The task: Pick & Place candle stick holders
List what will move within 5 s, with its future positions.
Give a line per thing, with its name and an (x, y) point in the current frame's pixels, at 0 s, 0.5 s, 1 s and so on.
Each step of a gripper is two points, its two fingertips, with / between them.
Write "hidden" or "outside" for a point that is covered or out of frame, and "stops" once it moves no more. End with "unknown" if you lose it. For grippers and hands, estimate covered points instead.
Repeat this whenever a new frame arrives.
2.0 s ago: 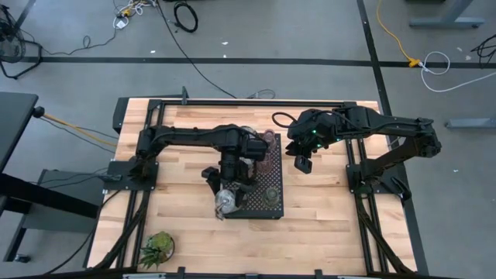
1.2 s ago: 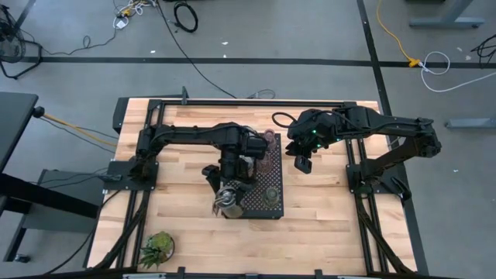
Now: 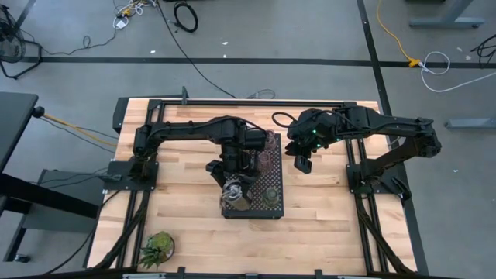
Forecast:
glass candle holder with silver top: (236, 196) (234, 193) (234, 193) (236, 193) (237, 193) (238, 193) (238, 193) (241, 192) (241, 189) stops
robot's left gripper: (225, 191)/(245, 196) (225, 190)/(245, 195) (225, 189)/(245, 195) (227, 189)/(246, 195) (227, 188)/(247, 195) (228, 188)/(247, 194) (228, 187)/(247, 193) (233, 187)/(251, 193) (231, 183)/(250, 190) stops
robot's right gripper: (285, 153)/(286, 149) (285, 153)/(286, 149) (286, 153)/(286, 149) (286, 154)/(286, 149) (286, 154)/(286, 149) (286, 154)/(286, 149) (286, 153)/(286, 149) (285, 153)/(286, 149) (274, 148)/(275, 144) (262, 139)/(263, 135) (262, 138)/(262, 134)

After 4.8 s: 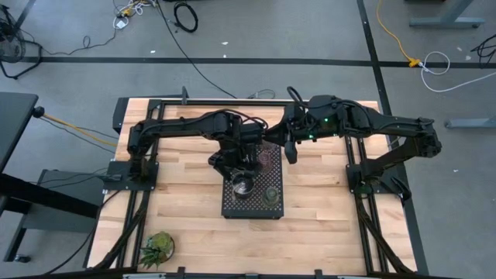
robot's left gripper: (231, 181)/(250, 186) (221, 176)/(241, 183) (232, 158)/(243, 170) (220, 132)/(220, 156) (163, 129)/(157, 154) (160, 150)/(146, 173) (180, 151)/(174, 172) (192, 163)/(183, 182) (195, 165)/(189, 184) stops
robot's right gripper: (262, 139)/(263, 134) (261, 138)/(262, 134) (260, 137)/(261, 132) (260, 142)/(260, 138) (305, 143)/(303, 137) (302, 150)/(301, 145) (320, 146)/(318, 142) (308, 151)/(308, 148) (304, 168)/(302, 166) (304, 169)/(302, 166) (310, 168)/(308, 165)

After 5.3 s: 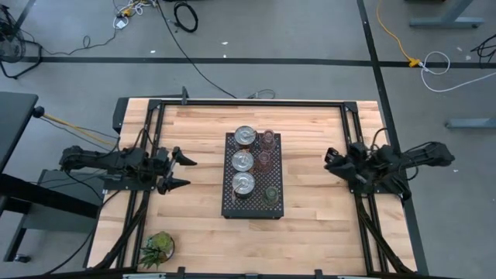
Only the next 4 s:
robot's right gripper: (326, 170)/(322, 167) (348, 167)/(343, 165) (345, 168)/(340, 165) (320, 154)/(321, 149) (313, 158)/(314, 154) stops

